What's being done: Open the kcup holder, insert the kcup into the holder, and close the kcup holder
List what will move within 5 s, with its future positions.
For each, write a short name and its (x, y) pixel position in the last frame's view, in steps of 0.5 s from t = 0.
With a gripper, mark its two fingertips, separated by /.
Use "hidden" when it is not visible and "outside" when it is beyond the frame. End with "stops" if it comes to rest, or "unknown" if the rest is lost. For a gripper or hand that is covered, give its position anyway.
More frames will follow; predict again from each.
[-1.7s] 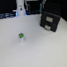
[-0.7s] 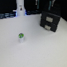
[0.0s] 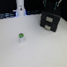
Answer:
black K-cup drawer with beige handle: (51, 15) (51, 15) (51, 15) (51, 15) (51, 15) (51, 15) (51, 15) (51, 16) (50, 17) (50, 19) (50, 20)
robot gripper: (45, 7)/(55, 10) (46, 10)/(55, 13) (47, 14)/(55, 17) (46, 18)/(54, 21) (46, 20)/(54, 23) (46, 20)/(53, 23) (46, 20)/(53, 23) (46, 21)/(52, 24) (45, 24)/(52, 26) (44, 26)/(52, 28) (44, 27)/(51, 30)

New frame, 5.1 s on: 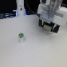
black K-cup drawer with beige handle: (50, 20) (49, 22) (49, 23) stops
robot gripper: (43, 28)/(51, 30) (43, 29)/(51, 32) (42, 31)/(50, 34) (42, 30)/(51, 34) (40, 28)/(51, 32) (38, 25)/(47, 32) (35, 23)/(40, 32) (31, 22)/(34, 32) (27, 23)/(28, 33) (22, 26)/(22, 36) (20, 30)/(19, 40)

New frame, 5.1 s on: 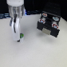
white K-cup with green lid: (21, 38) (21, 38) (22, 38) (23, 36) (26, 28) (32, 19) (38, 15) (43, 13) (46, 13) (48, 15) (49, 16)
robot gripper: (19, 31)/(19, 41) (20, 33)/(19, 42) (21, 34)/(20, 43) (22, 34)/(21, 40) (25, 26)/(25, 30) (31, 17)/(32, 20) (36, 13)/(39, 16) (41, 11)/(46, 13) (43, 11)/(49, 13) (46, 13)/(51, 15) (47, 14)/(52, 16)

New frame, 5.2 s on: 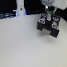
white K-cup with green lid: (49, 16) (49, 16) (49, 15) (49, 15) (49, 15) (49, 15) (48, 16) (49, 16) (49, 17) (49, 17) (50, 17)
robot gripper: (47, 14)/(52, 16) (47, 14)/(52, 16) (47, 13)/(52, 16) (47, 13)/(52, 15) (47, 13)/(52, 15) (46, 14)/(52, 15) (46, 14)/(52, 16) (46, 14)/(52, 15) (46, 15)/(52, 16) (46, 16)/(52, 17) (47, 15)/(53, 17)

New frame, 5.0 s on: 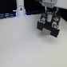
white K-cup with green lid: (50, 17) (50, 18) (50, 17) (49, 20) (49, 21) (49, 21) (49, 21) (49, 21) (49, 21) hidden hidden
black K-cup drawer with beige handle: (49, 23) (49, 24) (49, 23) (49, 23) (49, 23) (49, 23) (49, 23) (49, 23) (49, 23) (49, 23) (49, 21)
robot gripper: (47, 15)/(53, 17) (47, 16)/(53, 18) (48, 15)/(54, 17) (46, 18)/(52, 20) (47, 20)/(52, 21) (46, 18)/(54, 20) (44, 18)/(55, 20) (41, 21)/(53, 24) (40, 28)/(52, 32) (42, 31)/(54, 35) (44, 31)/(54, 33)

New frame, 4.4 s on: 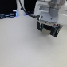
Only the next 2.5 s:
black K-cup drawer with beige handle: (49, 23) (49, 22) (50, 20) (50, 19) (51, 17) (51, 15)
robot gripper: (42, 31)/(54, 36) (44, 31)/(54, 33) (45, 31)/(55, 31) (47, 31)/(55, 29) (48, 26)/(55, 24) (49, 22)/(54, 20)

